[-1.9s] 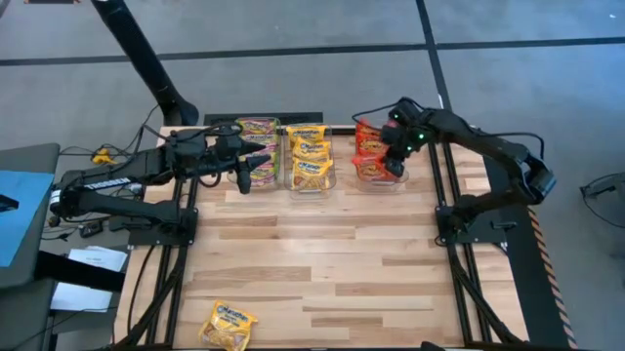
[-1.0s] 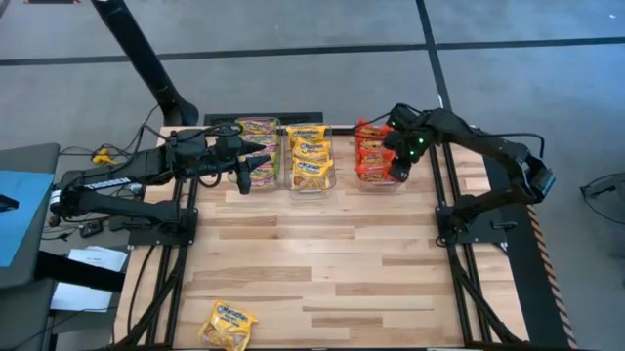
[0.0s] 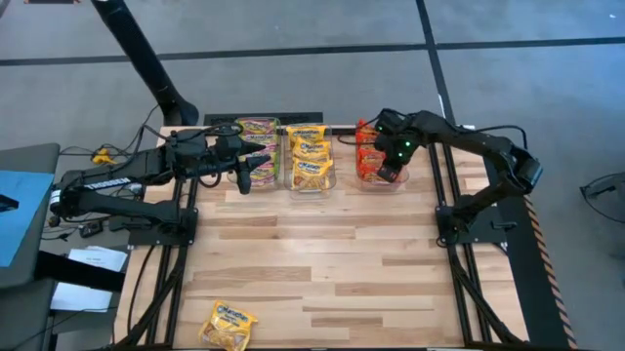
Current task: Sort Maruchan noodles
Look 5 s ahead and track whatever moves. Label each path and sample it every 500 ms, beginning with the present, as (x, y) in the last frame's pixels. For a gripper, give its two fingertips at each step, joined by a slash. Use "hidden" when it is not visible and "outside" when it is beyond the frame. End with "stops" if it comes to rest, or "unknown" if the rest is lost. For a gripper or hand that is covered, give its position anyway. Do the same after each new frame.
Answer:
robot's left gripper: (266, 146)/(270, 156) (266, 146)/(270, 155) (251, 147)/(255, 156) (232, 199)/(233, 207) (231, 227)/(229, 237) (223, 257)/(218, 267) (214, 274)/(208, 285) (215, 287)/(210, 298) (222, 298)/(216, 307) (231, 301)/(226, 310) (231, 303)/(226, 313)
robot's right gripper: (386, 172)/(390, 167) (386, 172)/(390, 166) (391, 166)/(396, 161) (383, 198)/(388, 194) (373, 227)/(377, 223) (368, 248)/(372, 243) (349, 271)/(354, 266) (343, 276)/(347, 271) stops

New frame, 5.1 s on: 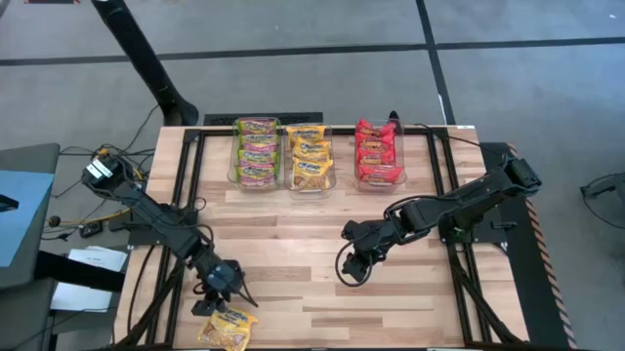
yellow Maruchan noodle packet: (228, 329) (228, 330) (237, 328) (248, 323) (270, 305) (292, 288) (305, 274) (312, 262) (319, 250) (322, 235) (322, 218)
robot's left gripper: (229, 304)/(224, 313) (227, 307)/(223, 317) (231, 313)/(230, 316) (244, 306)/(244, 306) (271, 286)/(271, 286) (287, 272)/(287, 272) (298, 258)/(298, 258) (307, 245)/(307, 245) (311, 233)/(311, 233) (312, 222)/(312, 225) (315, 189)/(316, 196)
robot's right gripper: (342, 274)/(346, 269) (342, 273)/(345, 268) (341, 273)/(345, 268) (341, 272)/(344, 267) (339, 269)/(343, 264) (337, 263)/(339, 255) (332, 255)/(336, 244) (331, 251)/(334, 240) (330, 243)/(332, 237) (330, 235)/(330, 234) (331, 216)/(331, 216)

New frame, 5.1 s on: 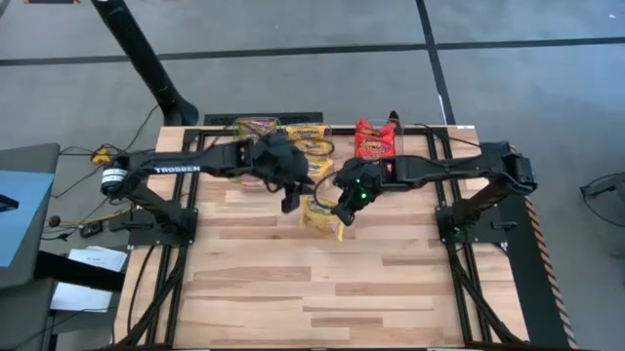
yellow Maruchan noodle packet: (322, 215) (315, 182) (310, 155) (310, 154) (306, 137) (305, 144) (305, 163) (305, 175) stops
robot's left gripper: (315, 183)/(316, 191) (310, 153)/(311, 161) (294, 146)/(295, 154) (288, 137)/(290, 146) (288, 137)/(290, 145) (285, 140)/(287, 148) (283, 141)/(285, 150) stops
robot's right gripper: (331, 213)/(331, 213) (323, 175)/(323, 174) (319, 148)/(319, 147) (323, 155)/(323, 154) (321, 133)/(321, 132) (313, 140)/(313, 139) (317, 160)/(317, 159) (311, 168)/(311, 167) (312, 180)/(312, 179) (317, 175)/(318, 173) (317, 178)/(319, 170)

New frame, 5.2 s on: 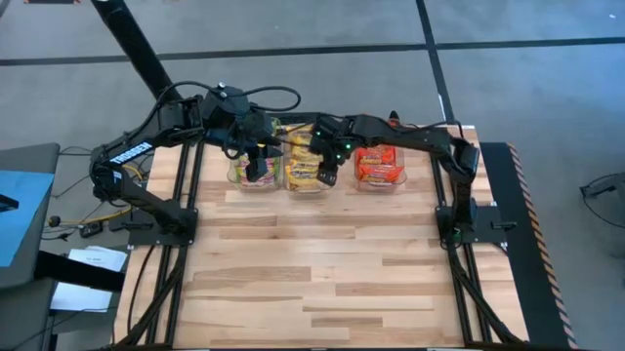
robot's right gripper: (319, 174)/(322, 165) (312, 186)/(314, 178) (312, 207)/(313, 199) (308, 193)/(311, 185) (318, 187)/(320, 180) (350, 148)/(355, 141) (392, 132)/(396, 130) (409, 144)/(412, 142) (404, 147)/(407, 146) (390, 147)/(394, 146) (392, 138)/(395, 136)

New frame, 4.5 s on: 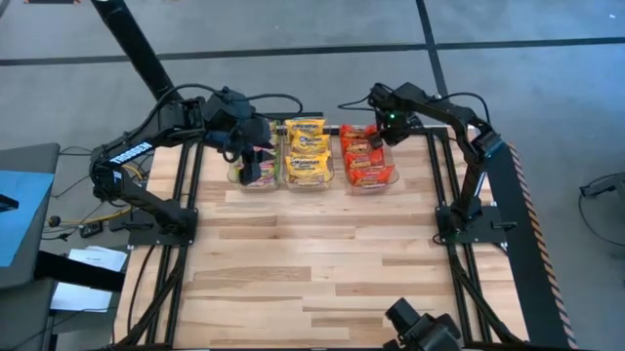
robot's left gripper: (274, 148)/(275, 157) (271, 149)/(272, 158) (271, 150)/(272, 158) (272, 149)/(274, 157) (272, 149)/(273, 158) (269, 151)/(271, 160) (269, 168)/(269, 177) (251, 185)/(251, 193) (235, 192)/(235, 200) (243, 202)/(242, 210) (246, 202)/(246, 209)
robot's right gripper: (390, 147)/(394, 146) (392, 138)/(395, 136) (375, 173)/(377, 169) (370, 190)/(372, 187) (361, 187)/(363, 184) (357, 180)/(359, 177) (333, 150)/(335, 146) (334, 149)/(335, 145) (322, 148)/(324, 145) (316, 159)/(317, 156) (379, 147)/(380, 142)

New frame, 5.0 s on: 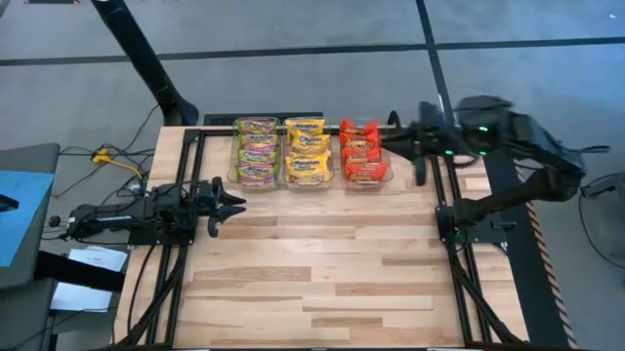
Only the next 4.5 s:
robot's right gripper: (379, 147)/(380, 142) (402, 169)/(403, 164) (391, 198)/(390, 194) (397, 211)/(395, 206) (391, 213)/(390, 209) stops

